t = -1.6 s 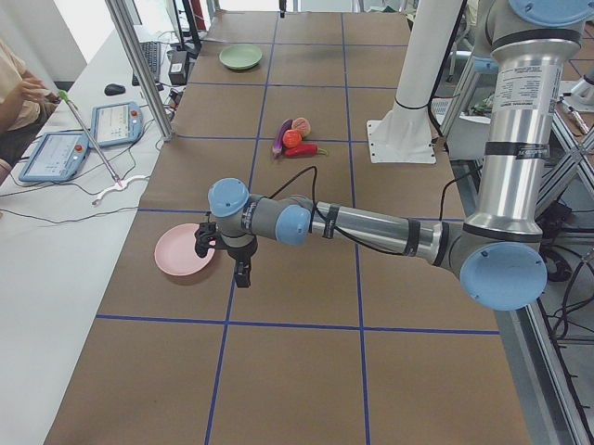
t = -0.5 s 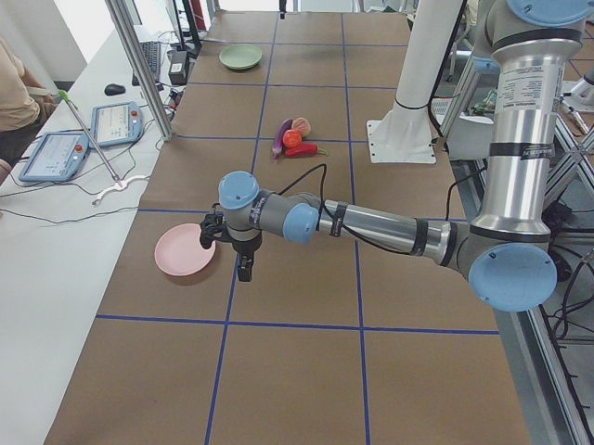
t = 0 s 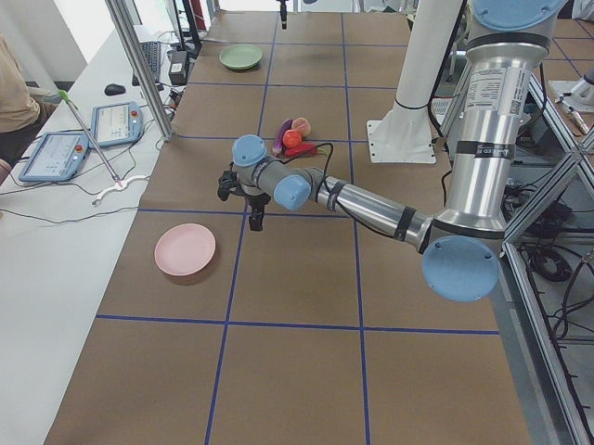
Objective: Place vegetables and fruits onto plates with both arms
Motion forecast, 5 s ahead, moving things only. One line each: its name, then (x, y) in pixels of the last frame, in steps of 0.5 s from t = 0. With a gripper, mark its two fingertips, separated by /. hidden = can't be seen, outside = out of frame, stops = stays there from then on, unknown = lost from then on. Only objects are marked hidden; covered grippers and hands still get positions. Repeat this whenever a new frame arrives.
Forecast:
red chili pepper: (303, 150) (303, 150) (303, 150) (303, 150) (295, 149) (287, 149) (261, 167) (219, 202) (191, 227) (190, 234) (189, 240)
robot's left gripper: (259, 229)/(265, 205) (280, 180)/(285, 159) (301, 153)/(305, 135) (305, 152)/(310, 136) (307, 154)/(311, 143) (302, 149)/(303, 144) (274, 167)/(275, 161) (226, 210)/(226, 204) (198, 234)/(197, 228) (193, 238)/(193, 231) (189, 221)/(186, 203)
robot's right gripper: (285, 31)/(285, 26) (289, 39)/(287, 35) (288, 41)/(286, 38) (286, 42)/(285, 39) (286, 43)/(286, 40) (286, 43)/(285, 40) (278, 44)/(278, 41) (271, 51)/(272, 48) (271, 57)/(272, 53) (274, 67)/(276, 63) (282, 90)/(288, 85)

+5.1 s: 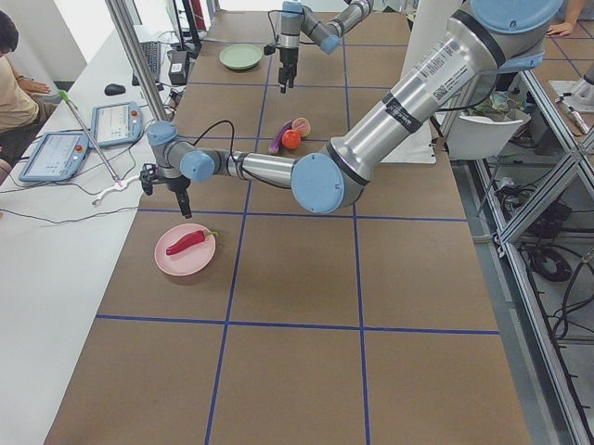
peach: (301, 127) (301, 127) (301, 127) (301, 127) (299, 124) (297, 121) (292, 114) (267, 85) (251, 65) (241, 48) (241, 47)
robot's left gripper: (189, 217)/(186, 198) (197, 205)/(193, 187) (204, 201)/(199, 184) (206, 200)/(201, 183) (207, 200)/(202, 183) (207, 198)/(203, 181) (220, 175)/(213, 159) (245, 150)/(233, 136) (258, 136)/(243, 125) (270, 124)/(255, 115) (285, 126)/(268, 120)
robot's right gripper: (284, 95)/(291, 90) (294, 111)/(307, 108) (301, 122)/(316, 120) (300, 124)/(315, 124) (297, 125)/(312, 125) (295, 127)/(310, 126) (287, 113)/(300, 113) (263, 85)/(276, 85) (239, 61)/(250, 58) (235, 49)/(246, 45) (236, 49)/(249, 44)

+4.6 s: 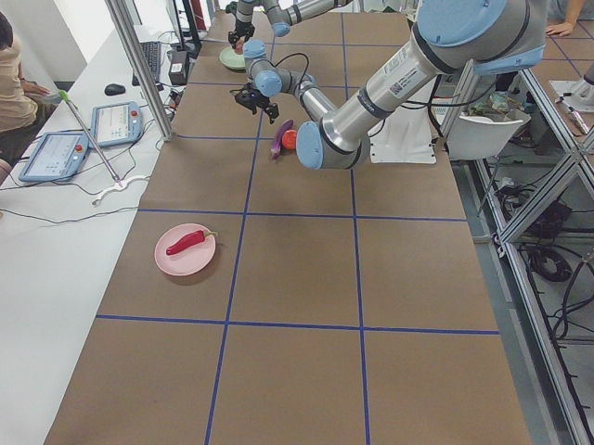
purple eggplant: (280, 137) (280, 137) (280, 137) (280, 137) (271, 131) (262, 124) (242, 124) (208, 149) (176, 195) (168, 228) (172, 256)
robot's left gripper: (272, 124)/(257, 115) (287, 126)/(270, 121) (296, 128)/(279, 123) (293, 130)/(276, 124) (290, 133)/(276, 127) (276, 122)/(268, 118) (253, 112)/(246, 108) (222, 143)/(217, 137) (193, 194)/(192, 187) (182, 235)/(182, 228) (191, 259)/(190, 251)
robot's right gripper: (235, 49)/(246, 45) (235, 48)/(249, 43) (234, 44)/(247, 40) (234, 44)/(248, 39) (234, 44)/(248, 40) (233, 43)/(248, 41) (240, 57)/(255, 56) (255, 79)/(271, 78) (272, 101)/(287, 100) (281, 115)/(297, 113) (281, 119)/(297, 117)

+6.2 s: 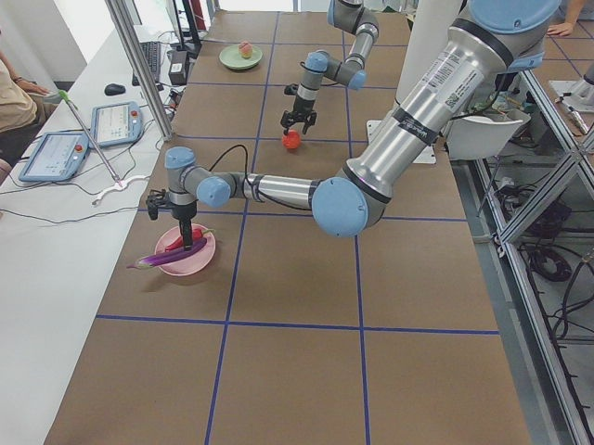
round red fruit: (291, 139) (289, 139) (287, 139) (265, 117) (248, 87) (236, 56) stops
robot's left gripper: (188, 249)/(185, 231) (190, 246)/(187, 228) (193, 238)/(190, 220) (196, 228)/(193, 209) (196, 226)/(193, 207) (195, 223)/(193, 204) (196, 223)/(193, 204) (201, 226)/(203, 206) (209, 232)/(218, 211) (219, 237)/(230, 216) (233, 256)/(243, 232)
robot's right gripper: (285, 136)/(302, 135) (283, 137)/(300, 137) (282, 137)/(296, 138) (260, 118)/(274, 118) (233, 78)/(246, 77) (229, 54)/(241, 51) (232, 51)/(246, 47) (235, 50)/(248, 44) (243, 48)/(253, 40) (257, 37)/(260, 27) (281, 29)/(281, 22)

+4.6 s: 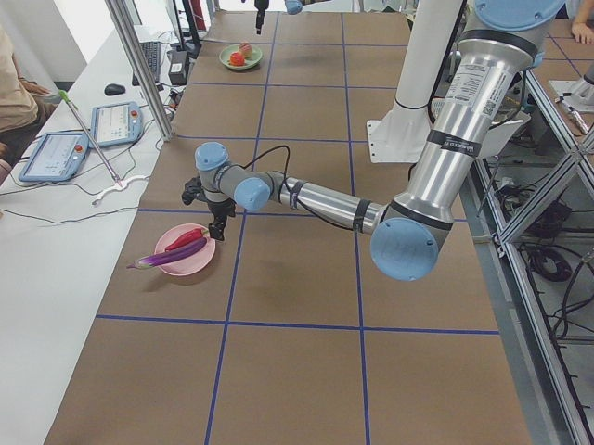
robot's left gripper: (221, 239)/(232, 218) (235, 258)/(244, 234) (242, 283)/(252, 256) (250, 300)/(258, 271) (254, 302)/(261, 273) (258, 302)/(265, 272) (254, 293)/(261, 263) (250, 291)/(258, 261) (252, 300)/(260, 270) (251, 300)/(259, 269) (249, 295)/(257, 265)
robot's right gripper: (260, 36)/(262, 26) (284, 29)/(284, 21) (295, 28)/(294, 22) (297, 27)/(295, 20) (297, 20)/(293, 13) (301, 12)/(297, 4) stops

